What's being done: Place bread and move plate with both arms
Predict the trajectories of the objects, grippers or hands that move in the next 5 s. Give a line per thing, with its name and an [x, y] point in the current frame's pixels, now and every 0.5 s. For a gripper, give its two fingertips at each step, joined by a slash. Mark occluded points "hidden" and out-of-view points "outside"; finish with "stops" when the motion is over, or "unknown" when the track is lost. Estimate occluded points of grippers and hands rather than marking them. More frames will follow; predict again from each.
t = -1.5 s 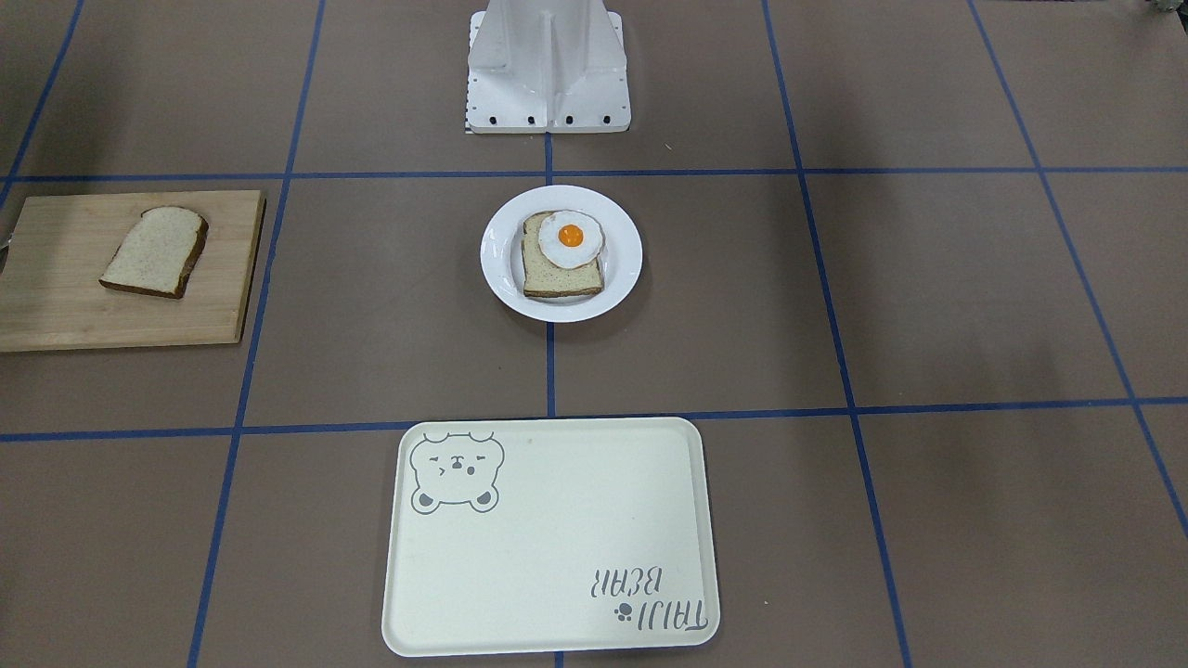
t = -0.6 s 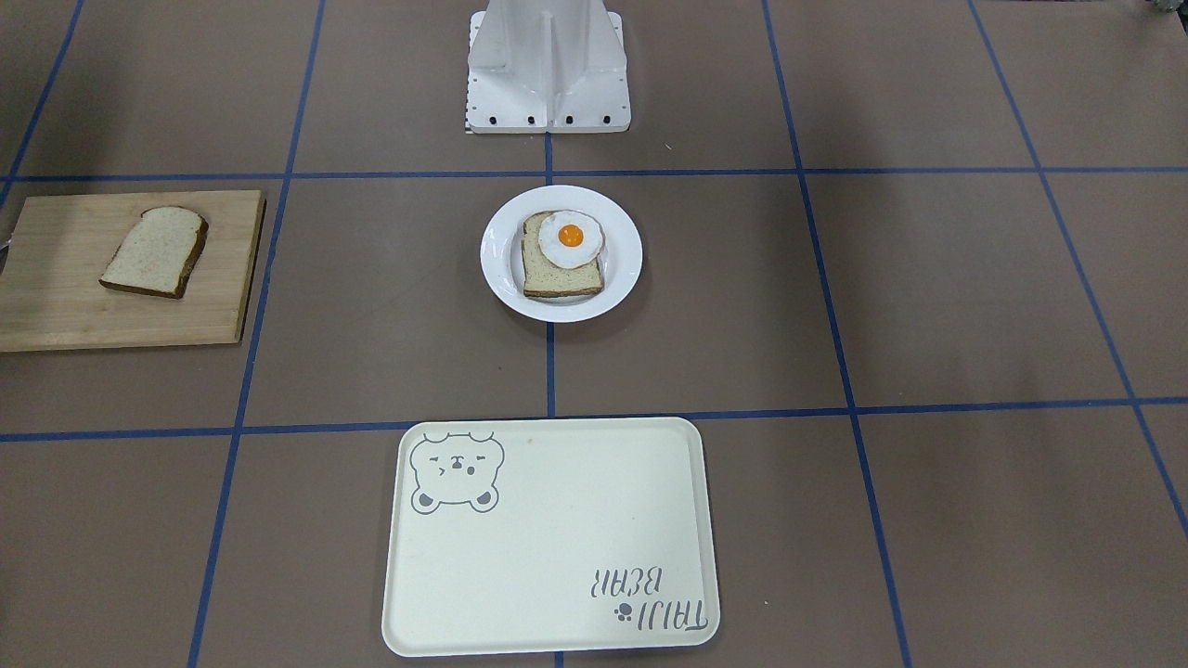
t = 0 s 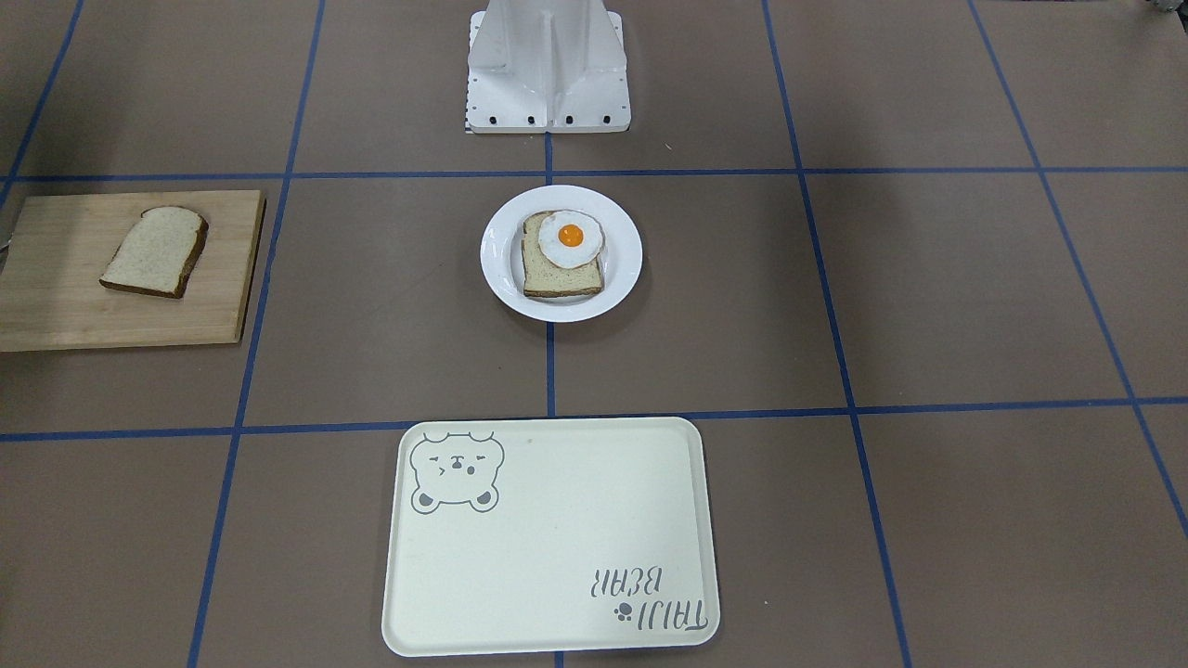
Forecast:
plain bread slice: [156, 250] [156, 250] [156, 250] [156, 250] [156, 250] [156, 250] [161, 250] [163, 251] [156, 252] [153, 241] [242, 234]
robot's right gripper: outside outside outside [70, 268]/[18, 268] [118, 275]/[81, 275] [128, 277]/[96, 277] [125, 281]/[99, 281] [122, 279]/[120, 279] [101, 272]/[98, 272] [81, 251]/[79, 251] [137, 258]/[136, 259]

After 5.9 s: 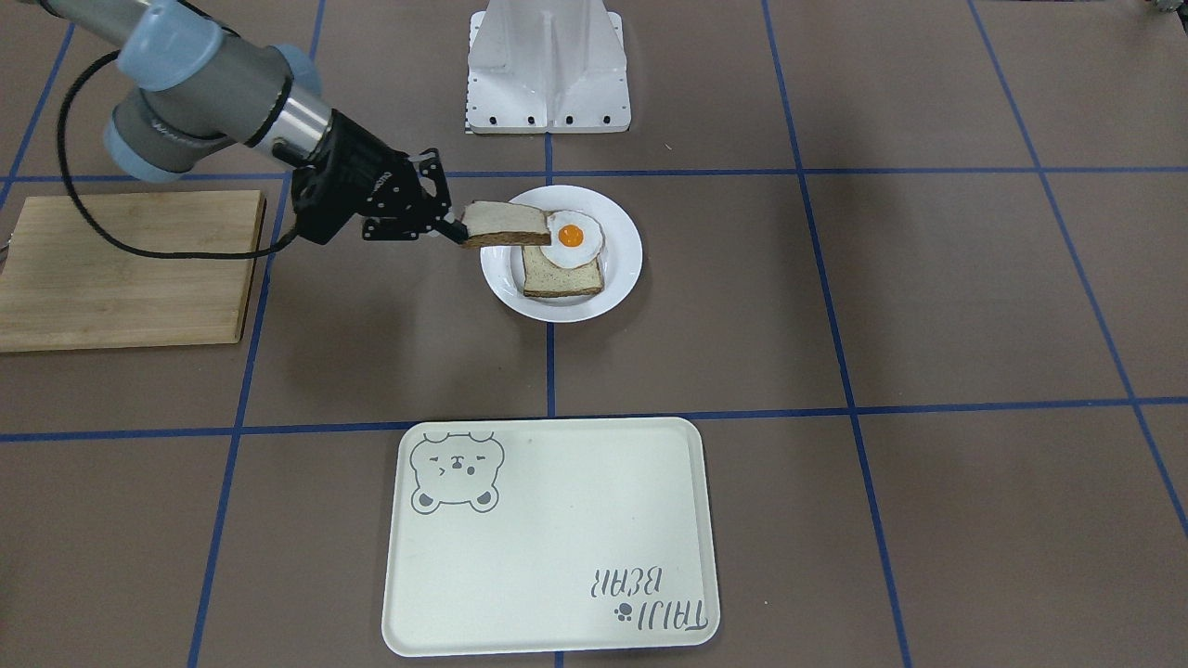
plain bread slice: [505, 223] [534, 229] [564, 236] [568, 242] stops
robot's left gripper: outside outside outside outside outside outside outside outside/[1170, 194] [1017, 240]/[972, 207] [845, 251]/[800, 218] [705, 249]/[668, 220]
robot's right gripper: [480, 233]/[478, 235] [550, 228]/[548, 229] [539, 257]/[537, 259] [528, 278]/[527, 279] [542, 280]/[528, 290] [495, 315]/[438, 342] [301, 395]/[222, 416] [35, 389]/outside outside outside outside

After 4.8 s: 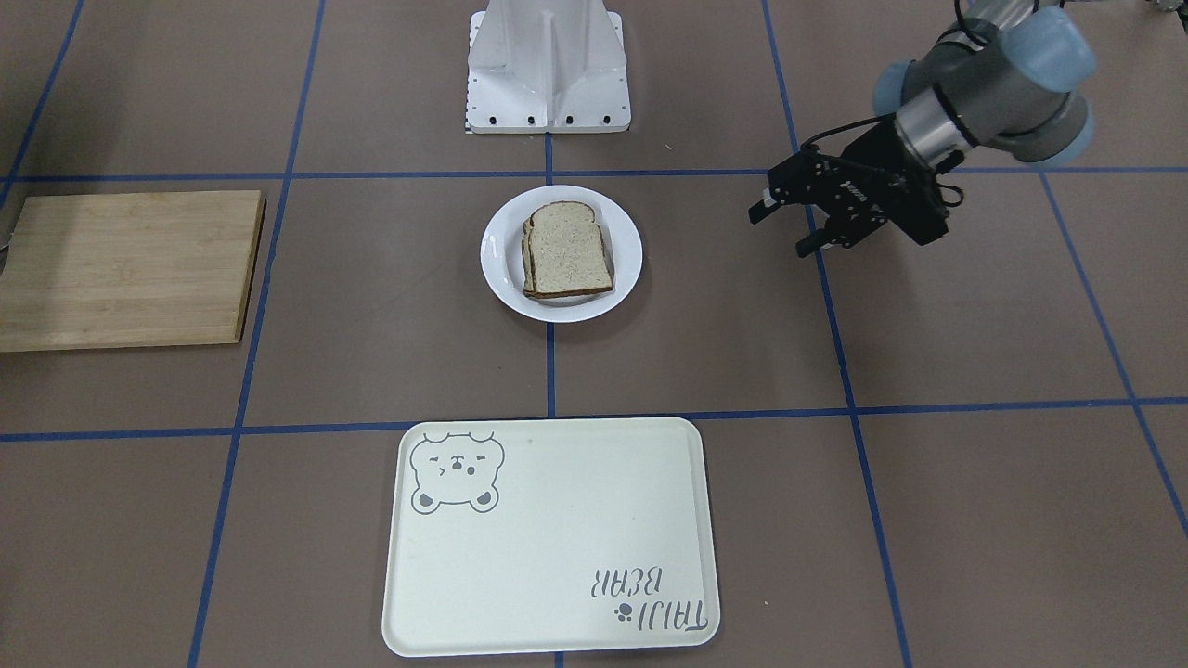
plain bread slice: [566, 249] [566, 249] [566, 249] [566, 249] [562, 247] [557, 246] [551, 248] [541, 265] [530, 282] [526, 317] [550, 428]
round white plate: [561, 252] [561, 252] [561, 252] [561, 252] [557, 252] [553, 252] [547, 256] [535, 273] [524, 290] [519, 325] [544, 434]
bread slice with fried egg: [562, 254] [562, 254] [562, 254] [562, 254] [559, 254] [554, 253] [549, 256] [536, 274] [523, 292] [517, 327] [540, 436]
robot's left gripper: [745, 252]/[704, 221] [665, 247]/[639, 228] [653, 253]/[640, 244] [644, 247]/[630, 238] [631, 243]/[617, 234] [612, 237]/[602, 231] [605, 231]/[603, 230] [585, 218]/[583, 217] [564, 226]/[563, 224] [567, 269]/[566, 268] [583, 367]/[581, 367]

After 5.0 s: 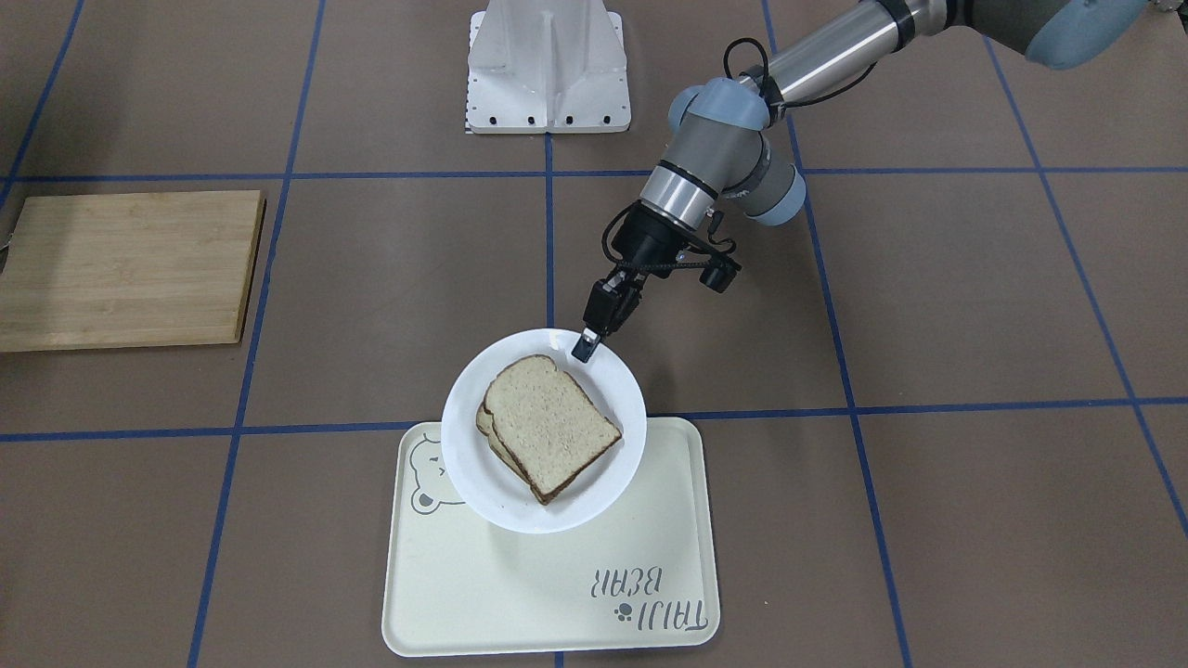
plain bread slice: [549, 425] [552, 468] [555, 512] [558, 532] stops
round white plate: [544, 430] [548, 472] [553, 514] [555, 535] stops
bread slice with fried egg: [540, 432] [544, 475] [548, 518] [549, 538] stops
robot's left gripper: [579, 357]/[578, 357] [594, 436]/[593, 437] [579, 457]/[578, 458] [577, 452]/[562, 461] [584, 416]/[541, 425] [635, 370]/[578, 365] [767, 390]/[699, 372] [969, 408]/[889, 383] [1175, 378]/[1088, 351] outside/[1175, 320] outside

